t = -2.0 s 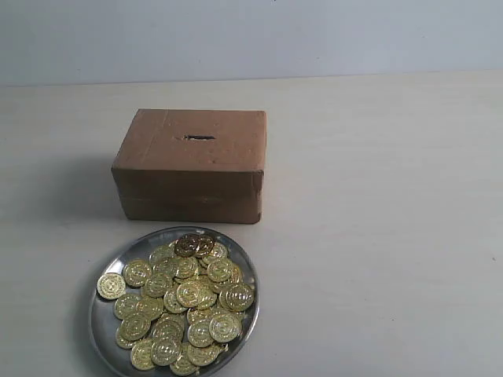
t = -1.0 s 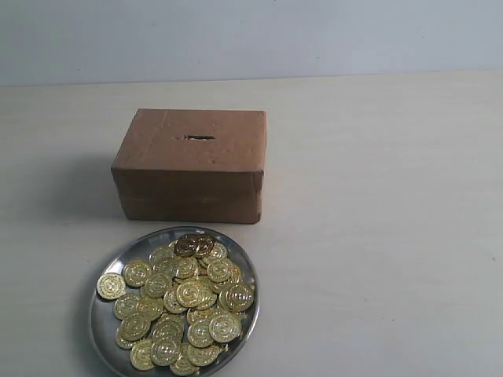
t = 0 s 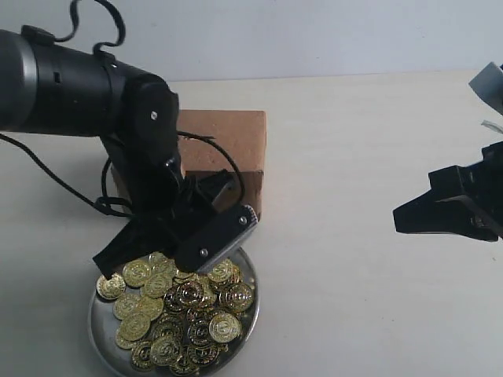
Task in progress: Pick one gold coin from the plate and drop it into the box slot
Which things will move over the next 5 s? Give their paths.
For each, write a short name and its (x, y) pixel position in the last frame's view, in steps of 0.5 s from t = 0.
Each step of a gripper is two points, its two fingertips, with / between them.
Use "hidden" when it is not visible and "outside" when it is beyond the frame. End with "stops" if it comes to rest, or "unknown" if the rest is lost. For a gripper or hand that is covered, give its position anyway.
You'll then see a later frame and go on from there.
gold coin: (189, 294) (189, 294) (189, 294) (189, 294) (189, 294) (189, 294) (189, 294) (190, 294) (192, 294) (193, 276) (188, 228)
robot's left gripper: (193, 259)/(193, 259) (192, 275)/(192, 275) (219, 266)/(177, 291) (227, 272)/(184, 296) (222, 282)/(178, 305) (221, 284)/(177, 307) (218, 288)/(178, 309) (219, 289)/(179, 309) (219, 287)/(187, 305) (216, 277)/(186, 296) (215, 214)/(190, 243)
robot's right gripper: (394, 223)/(394, 223) (393, 220)/(393, 220) (393, 220)/(393, 220) (393, 221)/(393, 221) (392, 220)/(392, 220) (392, 221)/(392, 221) (392, 221)/(392, 221) (391, 222)/(392, 222) (391, 222)/(392, 222) (391, 222)/(391, 222) (364, 202)/(364, 202)

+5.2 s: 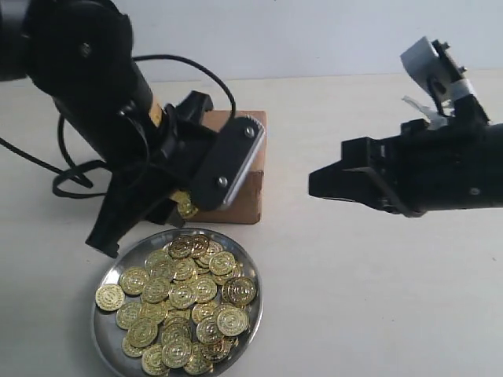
gold coin: (185, 204) (152, 146) (161, 156) (176, 155) (195, 143) (200, 130) (191, 123) (196, 131) hidden hidden hidden
robot's left gripper: (203, 188)/(183, 222) (160, 134)/(151, 175) (172, 136)/(166, 179) (185, 132)/(180, 176) (186, 99)/(178, 192) outside outside outside outside outside outside
robot's right gripper: (308, 188)/(315, 190) (199, 166)/(225, 176) (159, 153)/(189, 164) (157, 149)/(184, 159) (172, 153)/(173, 154) (195, 109)/(195, 109) (186, 124)/(186, 123) (192, 129)/(192, 128) (189, 142)/(200, 128) outside outside

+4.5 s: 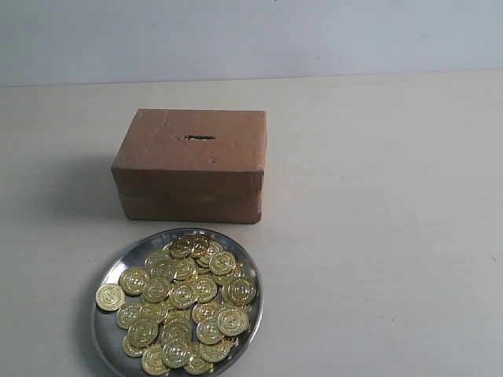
robot's left gripper: outside outside (13, 253)/(13, 253) (15, 256)/(15, 256) (31, 290)/(31, 291) (32, 293)/(32, 293) stops
robot's right gripper: outside outside (472, 162)/(473, 162) (485, 198)/(485, 198) (470, 222)/(470, 222) (470, 222)/(470, 222) outside outside outside stops

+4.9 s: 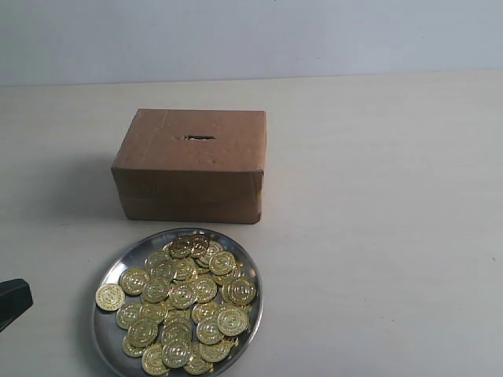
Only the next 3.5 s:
robot's left gripper: (33, 295)/(33, 295) outside outside outside outside stops

